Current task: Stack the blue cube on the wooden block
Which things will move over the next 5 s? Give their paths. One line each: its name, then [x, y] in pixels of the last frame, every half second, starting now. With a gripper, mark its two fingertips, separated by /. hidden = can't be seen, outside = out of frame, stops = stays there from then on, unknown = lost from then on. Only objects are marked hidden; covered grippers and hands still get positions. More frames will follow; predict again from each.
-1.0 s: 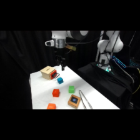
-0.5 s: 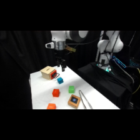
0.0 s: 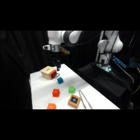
blue cube: [60, 80] [60, 80] [60, 80] [60, 80] [60, 80] [60, 80] [60, 81] [61, 82] [63, 83] stops
gripper: [55, 66]/[58, 70] [54, 68]/[57, 72] [55, 71]/[58, 75] [56, 74]/[59, 78] [57, 76]/[60, 79] [58, 76]/[61, 80] [59, 77]/[61, 81] [60, 78]/[63, 82] [61, 80]/[65, 83] [62, 81]/[66, 85] [62, 81]/[66, 85]

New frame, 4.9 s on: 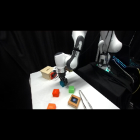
blue cube: [63, 84] [63, 84] [63, 84] [63, 82] [63, 79] [68, 82] [72, 86] [75, 90] [75, 94] [75, 98] [75, 98]
gripper: [62, 81]/[66, 85] [62, 81]/[66, 85] [63, 82]/[65, 84] [62, 80]/[64, 82] [63, 77]/[65, 79] [67, 78]/[70, 82] [72, 83]/[75, 87] [74, 88]/[78, 92] [75, 92]/[79, 96] [74, 95]/[78, 99] [74, 96]/[78, 100]

